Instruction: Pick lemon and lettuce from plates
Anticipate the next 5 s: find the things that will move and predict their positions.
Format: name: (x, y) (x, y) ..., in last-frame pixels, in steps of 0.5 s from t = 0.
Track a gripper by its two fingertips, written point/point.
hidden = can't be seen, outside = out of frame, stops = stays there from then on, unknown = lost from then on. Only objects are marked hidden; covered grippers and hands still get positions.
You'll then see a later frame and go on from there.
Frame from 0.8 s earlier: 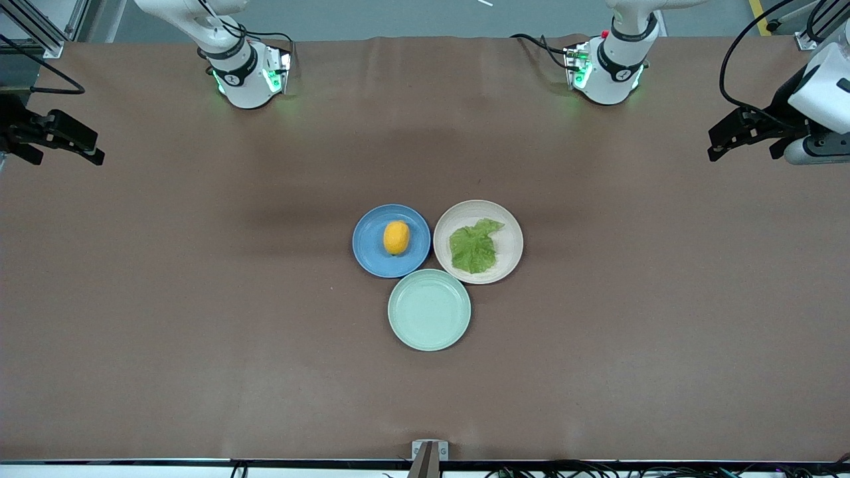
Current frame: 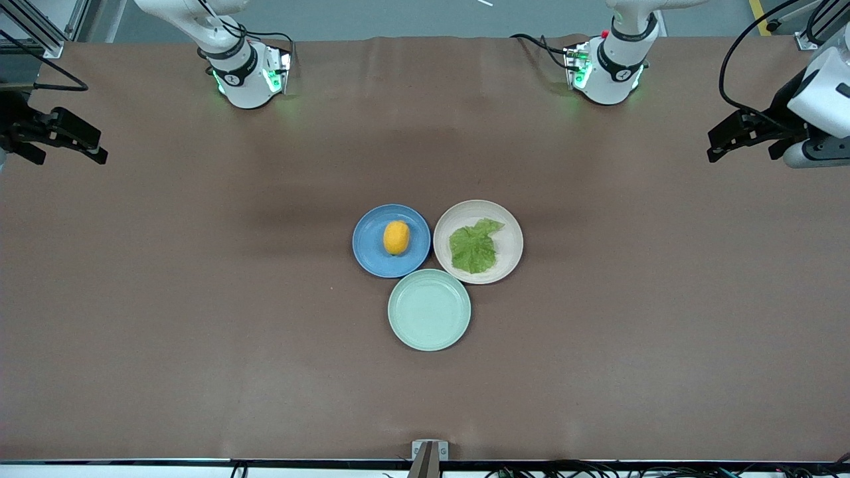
yellow lemon: (396, 238) (396, 238) (396, 238) (396, 238) (396, 238) (396, 238) (396, 238) (363, 239) (292, 244) (175, 258) (174, 254)
green lettuce leaf: (474, 247) (474, 247) (474, 247) (474, 247) (474, 247) (474, 247) (474, 248) (487, 254) (516, 263) (580, 273) (612, 274)
robot's left gripper: (711, 158)/(766, 155) (647, 190)/(694, 176) (555, 233)/(585, 208) (503, 253)/(520, 222) (481, 255)/(492, 225) (479, 251)/(488, 224) (478, 250)/(485, 231) (482, 251)/(482, 249) (522, 256)/(523, 254) (591, 270)/(592, 268) (625, 273)/(626, 271)
robot's right gripper: (47, 159)/(104, 158) (113, 173)/(167, 168) (227, 175)/(277, 164) (347, 202)/(388, 198) (364, 227)/(401, 226) (378, 232)/(412, 232) (385, 236)/(409, 237) (382, 240)/(404, 240) (280, 235)/(307, 235) (160, 253)/(185, 251) (163, 246)/(185, 246)

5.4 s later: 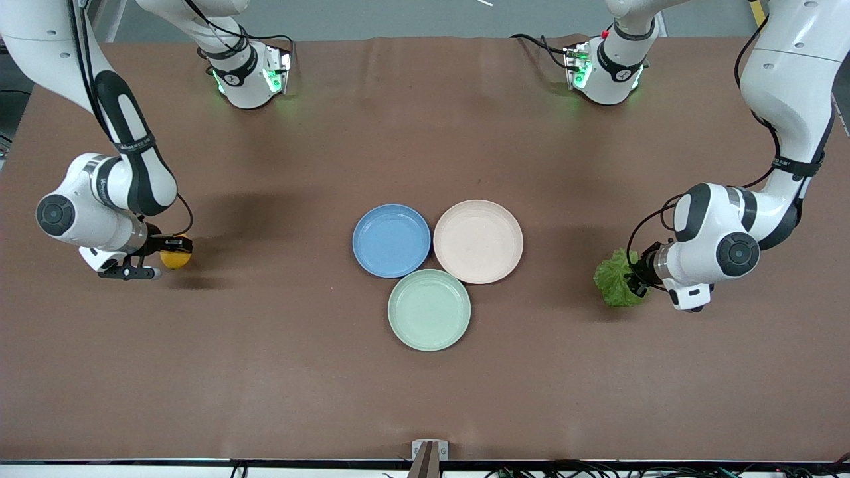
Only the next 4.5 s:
robot's left gripper: (628, 277)/(632, 269) (628, 298)/(643, 267) (657, 292)/(685, 262) (692, 251)/(737, 229) (722, 214)/(777, 199) (742, 184)/(798, 174) (726, 171)/(781, 162) (727, 168)/(782, 161) stops
robot's right gripper: (166, 249)/(188, 249) (165, 252)/(191, 252) (118, 231)/(156, 230) (87, 179)/(136, 176) (48, 176)/(101, 176) (17, 173)/(73, 173) stops

